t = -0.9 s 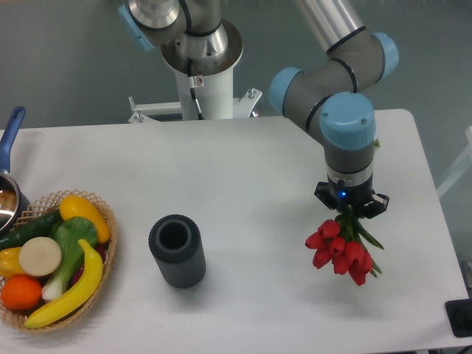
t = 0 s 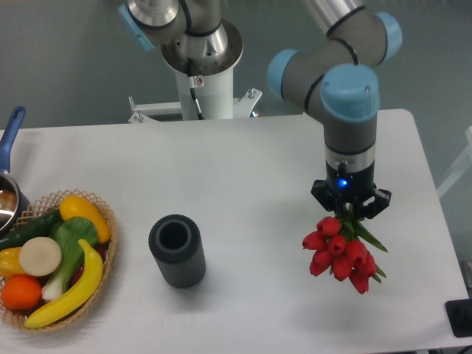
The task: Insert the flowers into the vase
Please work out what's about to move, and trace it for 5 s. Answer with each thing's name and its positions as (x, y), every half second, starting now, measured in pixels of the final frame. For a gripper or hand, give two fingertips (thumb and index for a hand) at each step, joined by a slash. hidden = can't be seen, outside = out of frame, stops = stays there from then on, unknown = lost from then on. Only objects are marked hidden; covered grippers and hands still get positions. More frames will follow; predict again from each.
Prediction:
red tulip bouquet: (346, 244) (306, 243) (270, 230) (230, 207) (182, 171) (161, 165) (157, 175) (159, 190) (161, 210) (161, 224) (174, 233)
gripper: (354, 222)/(353, 222) (318, 234)/(318, 234) (263, 239)/(263, 239) (243, 230)/(243, 229) (178, 195)/(175, 192) (157, 199)/(153, 195) (160, 208)/(155, 202) (161, 217)/(155, 210) (165, 233)/(158, 224) (172, 245)/(157, 225) (185, 251)/(161, 220)

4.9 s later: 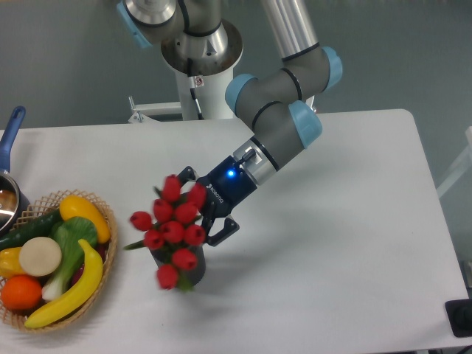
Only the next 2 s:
red tulip bouquet: (173, 233) (182, 229) (166, 211) (151, 196) (143, 192)
dark grey ribbed vase: (178, 251) (178, 251) (164, 238) (151, 226) (147, 220)
human hand: outside outside outside (143, 274)/(175, 262) (133, 344)/(162, 331)
gripper: (183, 250)/(160, 220) (200, 246)/(170, 211) (229, 232)/(194, 200) (293, 220)/(255, 200) (365, 199)/(324, 187)

